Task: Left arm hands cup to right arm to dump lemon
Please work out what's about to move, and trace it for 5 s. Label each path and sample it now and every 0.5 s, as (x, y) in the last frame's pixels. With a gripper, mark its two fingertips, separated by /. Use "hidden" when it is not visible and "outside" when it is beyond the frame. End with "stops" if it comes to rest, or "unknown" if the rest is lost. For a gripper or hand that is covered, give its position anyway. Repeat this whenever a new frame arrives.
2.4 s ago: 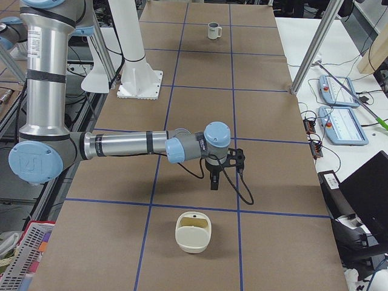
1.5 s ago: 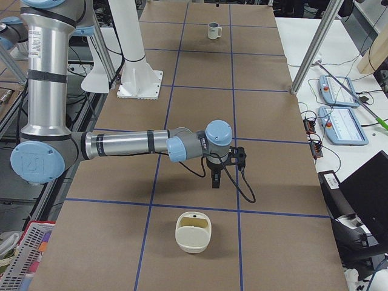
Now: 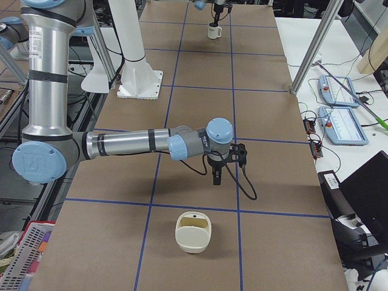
white mug: (214, 31) (219, 31) (222, 33) (224, 42) (225, 52) (225, 59) (221, 63) (218, 66) (214, 69) (212, 70) (211, 71)
robot's left gripper: (214, 29)/(213, 31) (214, 31)/(214, 31) (220, 31)/(220, 31) (220, 42)/(221, 42) (220, 52)/(220, 52) (221, 57)/(222, 57) (219, 61)/(219, 62) (212, 65)/(213, 65) (208, 66)/(208, 66) (206, 66)/(207, 67) (204, 67)/(205, 68)
robot's right gripper: (216, 162)/(216, 181) (216, 161)/(216, 180) (218, 145)/(220, 163) (218, 112)/(223, 128) (214, 84)/(221, 97) (202, 66)/(208, 77) (202, 65)/(206, 75) (205, 65)/(209, 75) (207, 67)/(211, 77) stops

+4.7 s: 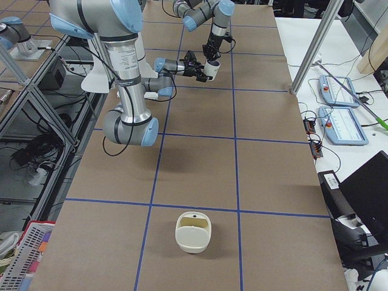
white mug: (212, 70) (211, 72) (211, 74) (211, 76) (217, 94) (218, 121) (211, 151) (204, 180) (202, 197) (204, 201) (201, 203)
robot's left gripper: (205, 67)/(206, 67) (204, 67)/(205, 68) (203, 63)/(208, 67) (207, 49)/(217, 55) (209, 46)/(220, 51) stops
robot's right gripper: (208, 69)/(212, 78) (208, 69)/(213, 79) (209, 71)/(213, 79) (210, 71)/(214, 80) (215, 90)/(218, 101) (227, 117)/(228, 131) (222, 151)/(219, 169) (207, 181)/(204, 200) (204, 185)/(200, 199) (210, 198)/(203, 203) (209, 201)/(201, 200)

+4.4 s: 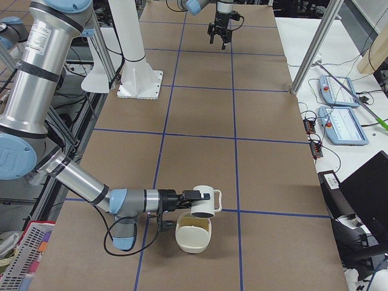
white mug: (204, 201) (201, 203) (197, 204) (195, 200) (209, 182) (231, 157) (253, 131) (242, 101) (229, 84) (222, 81) (221, 76)
robot's left gripper: (210, 46)/(221, 52) (211, 46)/(222, 52) (211, 46)/(222, 52) (212, 47)/(223, 52) (212, 47)/(223, 52) (213, 47)/(224, 52) (215, 46)/(226, 51) (218, 46)/(229, 51) (224, 48)/(235, 52) (226, 52)/(237, 58) (220, 58)/(229, 65)
robot's right gripper: (210, 197)/(202, 203) (209, 201)/(201, 200) (203, 204)/(196, 198) (199, 203)/(192, 194) (210, 188)/(202, 182) (241, 163)/(230, 164) (259, 125)/(249, 136) (246, 91)/(242, 104) (228, 83)/(226, 92) (222, 80)/(221, 88) (221, 75)/(221, 83)

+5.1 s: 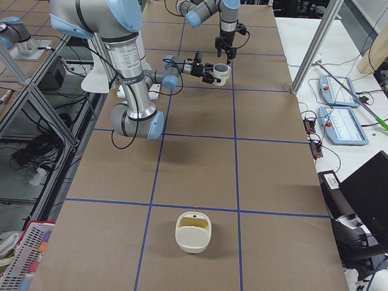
white mug: (221, 75) (221, 73) (222, 72) (222, 71) (222, 71) (222, 70) (222, 69) (221, 66) (219, 61) (217, 56) (216, 47)
robot's left gripper: (218, 59)/(227, 66) (215, 59)/(222, 65) (213, 60)/(219, 66) (213, 62)/(218, 66) (214, 62)/(218, 66) (214, 63)/(218, 66) (215, 63)/(217, 65) (216, 64)/(216, 64) (215, 62)/(216, 62) (215, 53)/(215, 54) (210, 41)/(210, 42)
robot's right gripper: (222, 73)/(221, 81) (222, 71)/(221, 79) (223, 69)/(222, 78) (223, 69)/(222, 78) (223, 69)/(222, 78) (223, 68)/(223, 77) (223, 68)/(223, 77) (222, 69)/(221, 79) (220, 76)/(219, 86) (220, 83)/(220, 93) (226, 87)/(226, 98)

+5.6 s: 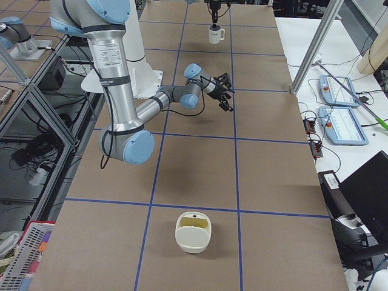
robot's left gripper: (213, 30)/(213, 30) (212, 25)/(212, 26) (210, 28)/(210, 28) (210, 28)/(210, 29) (212, 16)/(212, 21) (215, 4)/(215, 10) outside/(216, 0) outside outside/(213, 0) outside/(212, 2) outside/(208, 3)
robot's right gripper: (230, 99)/(232, 110) (226, 105)/(229, 117) (225, 102)/(228, 115) (225, 101)/(228, 113) (226, 105)/(229, 118) (225, 123)/(228, 139) (214, 150)/(218, 169) (209, 158)/(210, 178) (204, 165)/(204, 186) (204, 170)/(203, 191) (205, 169)/(204, 190)

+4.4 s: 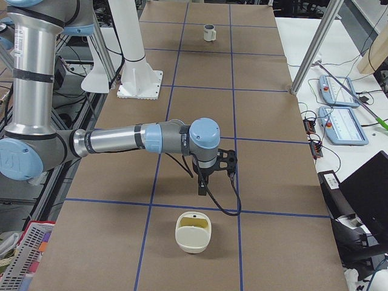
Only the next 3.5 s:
robot's right gripper: (204, 170)/(203, 191) (205, 169)/(204, 190) (207, 171)/(207, 193) (204, 177)/(204, 198) (202, 181)/(202, 203) (204, 184)/(204, 205) (206, 181)/(207, 202) (209, 178)/(210, 199)

